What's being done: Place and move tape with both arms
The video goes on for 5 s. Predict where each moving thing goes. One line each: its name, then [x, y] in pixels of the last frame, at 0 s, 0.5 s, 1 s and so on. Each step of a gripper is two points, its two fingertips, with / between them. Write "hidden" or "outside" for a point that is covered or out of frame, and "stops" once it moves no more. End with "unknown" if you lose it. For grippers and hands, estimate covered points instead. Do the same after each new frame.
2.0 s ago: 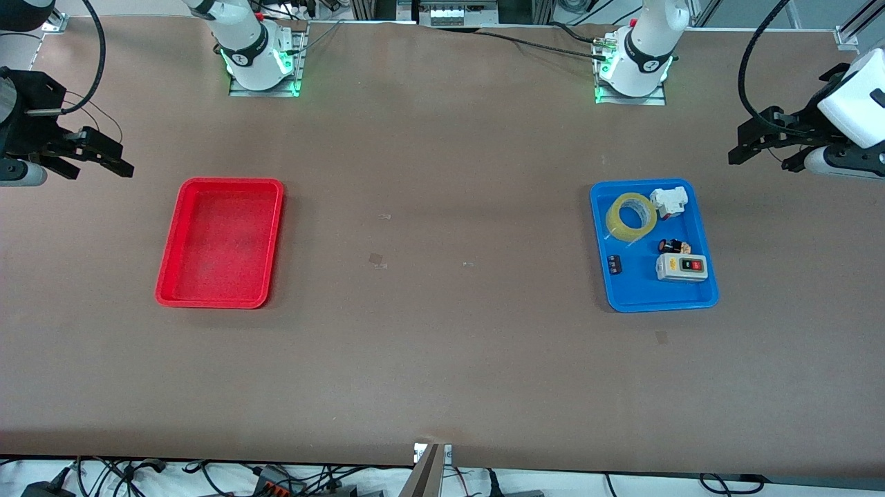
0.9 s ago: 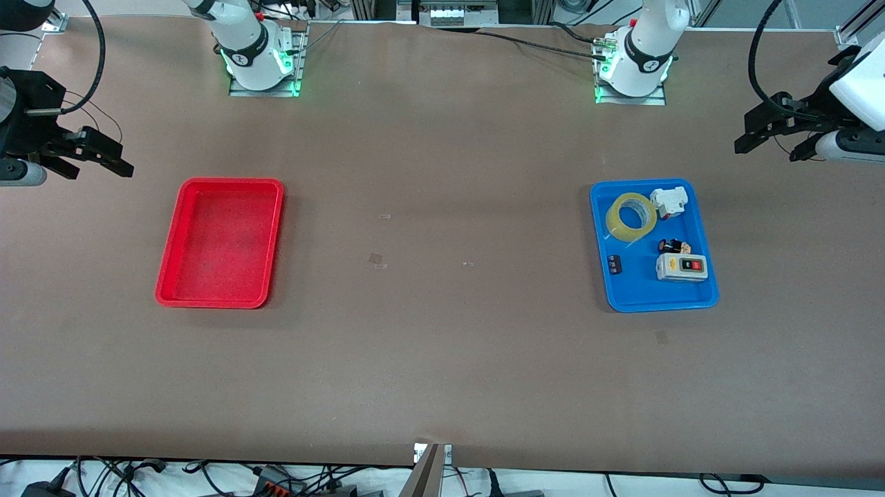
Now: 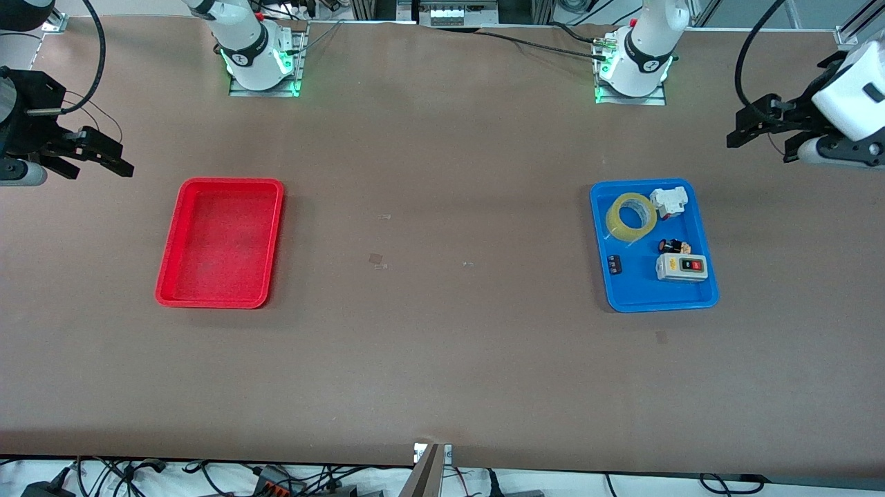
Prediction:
yellow tape roll: [631, 217] [631, 217] [631, 217] [631, 217] [631, 217] [631, 215] [631, 211] [545, 221] [461, 240] [433, 242] [430, 242]
robot's left gripper: [737, 139]/[795, 145] [701, 172]/[751, 176] [661, 199]/[702, 203] [644, 208]/[681, 213] [635, 212]/[667, 216] [645, 212]/[654, 213] [661, 209]/[671, 209] [561, 218]/[570, 215] [465, 235]/[472, 231] [433, 239]/[453, 227] [496, 256]/[528, 231]
robot's right gripper: [69, 170]/[123, 169] [69, 170]/[123, 169] [69, 170]/[123, 169] [70, 170]/[124, 170] [65, 170]/[118, 170] [65, 171]/[118, 172] [67, 173]/[120, 173] [66, 174]/[119, 174] [65, 173]/[118, 174] [64, 170]/[118, 170] [96, 184]/[147, 183]

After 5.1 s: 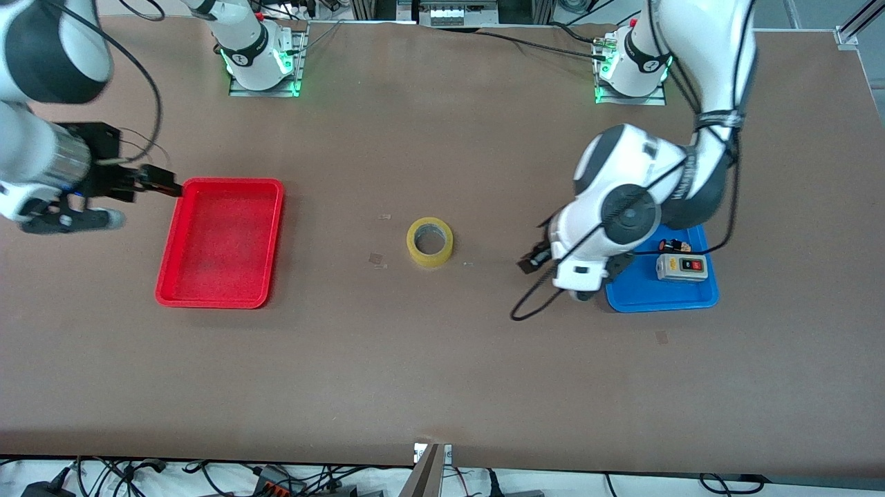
yellow tape roll: [430, 242] [430, 242] [430, 242] [430, 242] [430, 242] [423, 246] [371, 264] [272, 274] [252, 259] [233, 244] [223, 236]
robot's left gripper: [524, 259]/[557, 232] [618, 236]/[660, 222] [706, 167]/[755, 167] [774, 170]/[839, 179] [765, 151]/[824, 160] stops
robot's right gripper: [121, 193]/[169, 190] [271, 240]/[313, 226] [373, 251]/[412, 244] [385, 247]/[422, 241] [385, 245]/[420, 239] [400, 243]/[410, 241] [356, 267]/[366, 267] [219, 265]/[228, 266] [206, 235]/[215, 236] [195, 236]/[203, 237] [194, 233]/[209, 234]

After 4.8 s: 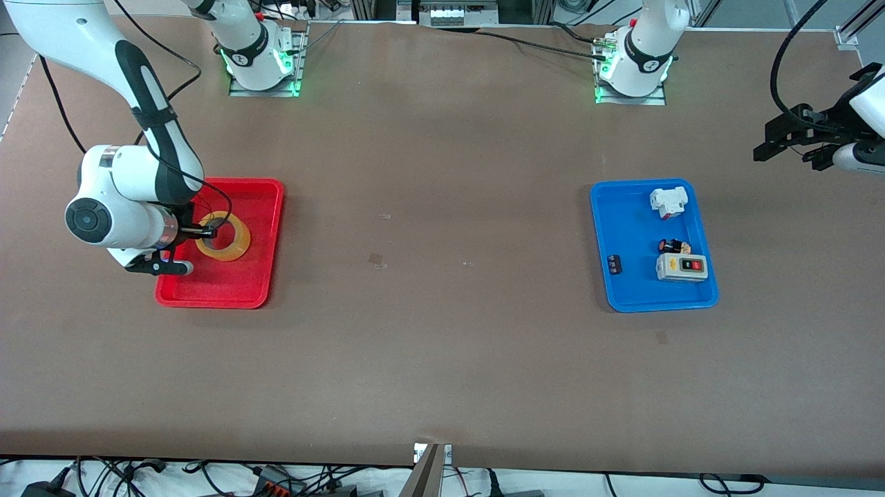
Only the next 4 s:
robot's right gripper: [198, 232]/[207, 233] [163, 230]/[197, 233] [76, 215]/[130, 219] [51, 221]/[107, 225] [50, 229]/[106, 233] [65, 192]/[118, 195] [72, 190]/[124, 193] [67, 191]/[119, 194] [64, 188]/[117, 190]

